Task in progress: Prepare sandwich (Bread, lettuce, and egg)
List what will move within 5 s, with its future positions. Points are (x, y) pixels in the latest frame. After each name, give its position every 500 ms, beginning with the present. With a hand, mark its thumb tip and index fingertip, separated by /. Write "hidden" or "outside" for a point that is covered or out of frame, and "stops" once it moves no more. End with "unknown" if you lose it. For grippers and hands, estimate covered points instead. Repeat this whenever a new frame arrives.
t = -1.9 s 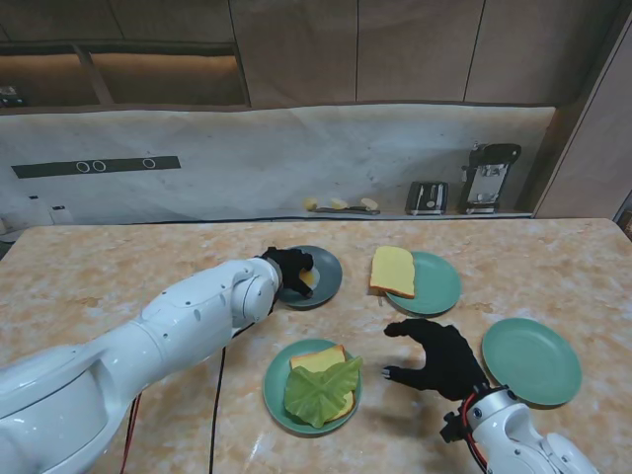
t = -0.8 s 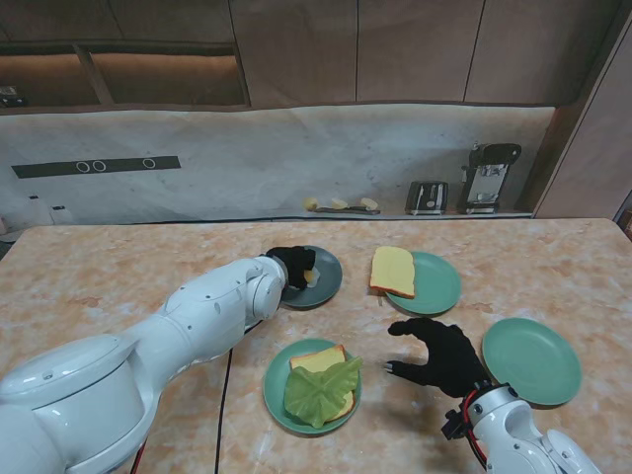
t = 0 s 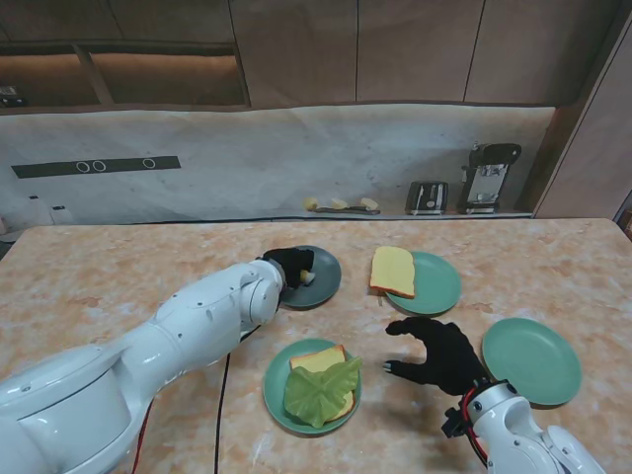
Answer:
fried egg: (303, 276) (298, 267) (294, 267) (285, 295) (286, 324) (292, 353) (313, 370) (315, 373) (315, 382) stops
left hand: (298, 284)/(309, 270) (294, 275)/(304, 260) (290, 276)/(301, 262) (281, 303)/(295, 289) (282, 332)/(297, 318) (289, 360)/(305, 349) (305, 377)/(323, 367) (307, 377)/(325, 367) (307, 381)/(323, 368) (299, 373)/(311, 343) (284, 368)/(289, 321)
right hand: (383, 366)/(385, 331) (381, 365)/(382, 329) (373, 371)/(371, 333) (363, 379)/(360, 339) (363, 383)/(359, 343) (362, 386)/(359, 346) (367, 386)/(363, 345) (368, 386)/(364, 345) (368, 385)/(364, 345) (368, 375)/(366, 336) (375, 345)/(373, 308)

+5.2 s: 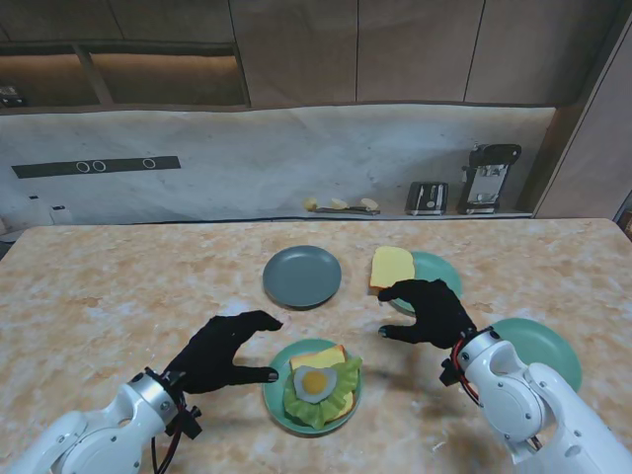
slice of bread: (392, 272) (392, 272) (392, 272) (392, 272) (392, 272) (392, 272) (393, 271) (393, 268) (395, 263) (395, 257) (385, 261)
left hand: (278, 375)/(282, 326) (257, 389)/(258, 339) (248, 398)/(249, 347) (247, 399)/(249, 347) (244, 396)/(246, 347) stops
right hand: (378, 332)/(378, 297) (380, 317)/(379, 282) (381, 308)/(378, 270) (380, 305)/(373, 261) (377, 302)/(368, 257) (375, 298)/(364, 256) (377, 296)/(364, 258) (380, 289)/(364, 256) (386, 279)/(367, 252) (393, 262)/(378, 247) (393, 252)/(376, 242)

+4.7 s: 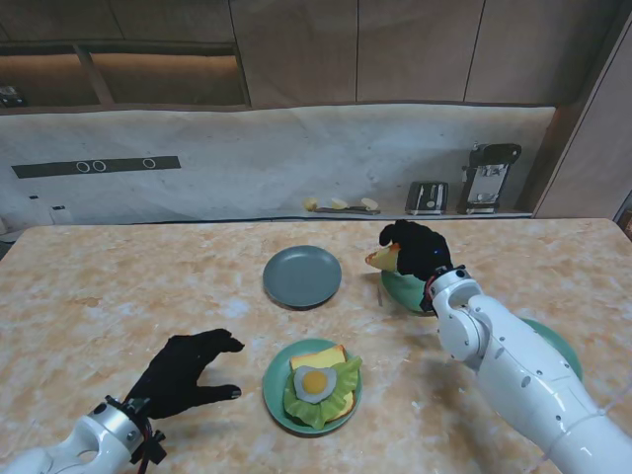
slice of bread: (391, 259) (380, 263) (361, 280) (337, 305) (325, 333) (339, 369) (340, 386) (343, 387) (341, 382) (338, 380) (334, 381)
left hand: (241, 392)/(244, 347) (242, 392)/(245, 347) (243, 396)/(247, 350) (244, 401)/(248, 355) (245, 409)/(251, 361) (247, 415)/(253, 366) (255, 423)/(264, 372) stops
right hand: (397, 256)/(382, 243) (391, 250)/(372, 241) (374, 262)/(353, 255) (351, 283)/(329, 279) (341, 307)/(316, 304) (353, 341)/(327, 344) (353, 357)/(327, 362) (351, 355)/(326, 363) (342, 349)/(318, 358) (332, 347)/(309, 354) (323, 349)/(302, 354)

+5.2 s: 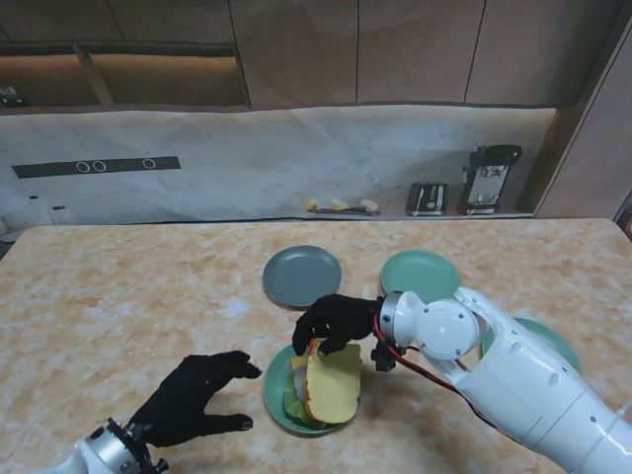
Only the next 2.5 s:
left hand: (253, 424)/(261, 373) (252, 424)/(261, 373) (251, 421)/(259, 371) (252, 412)/(259, 363) (254, 395)/(259, 347) (256, 379)/(260, 332)
right hand: (320, 350)/(299, 354) (315, 347)/(295, 349) (309, 347)/(289, 349) (316, 345)/(300, 334) (336, 344)/(325, 312) (357, 344)/(350, 290)

